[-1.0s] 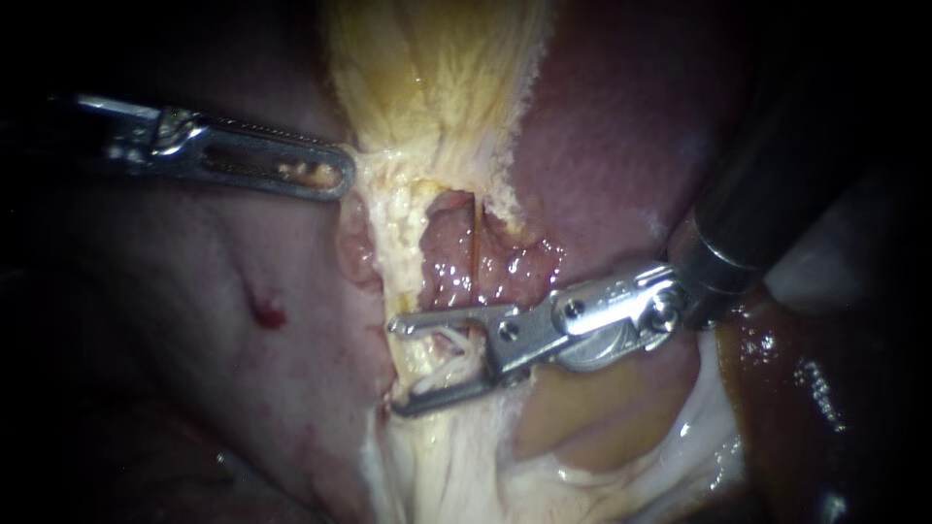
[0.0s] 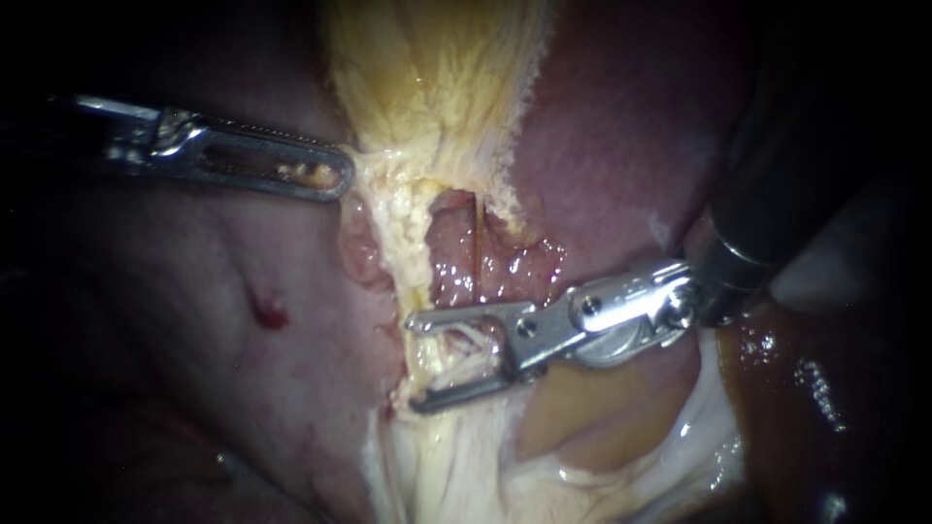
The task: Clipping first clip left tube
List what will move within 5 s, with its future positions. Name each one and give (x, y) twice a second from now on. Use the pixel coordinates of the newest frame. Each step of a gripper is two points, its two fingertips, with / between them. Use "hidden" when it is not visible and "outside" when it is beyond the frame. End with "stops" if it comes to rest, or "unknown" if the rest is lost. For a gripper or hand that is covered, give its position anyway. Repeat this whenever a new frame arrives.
white surgical clip: (457, 354) (478, 344) (477, 341) (457, 355) (425, 383) (402, 385) (410, 410) (412, 428) (410, 423) (404, 412) (398, 396)
pale yellow tube (cystic duct): (414, 297) (415, 298) (417, 298) (414, 299) (404, 301) (396, 302) (397, 312) (396, 320) (398, 319) (402, 316) (403, 313)
right gripper: (408, 322)/(412, 405) (430, 313)/(432, 396) (429, 309)/(430, 392) (406, 324)/(409, 407) (370, 356)/(377, 439) (343, 358)/(352, 436) (347, 382)/(359, 465) (345, 400)/(366, 486) (345, 402)/(362, 473) (344, 406)/(353, 439) (338, 396)/(344, 414)

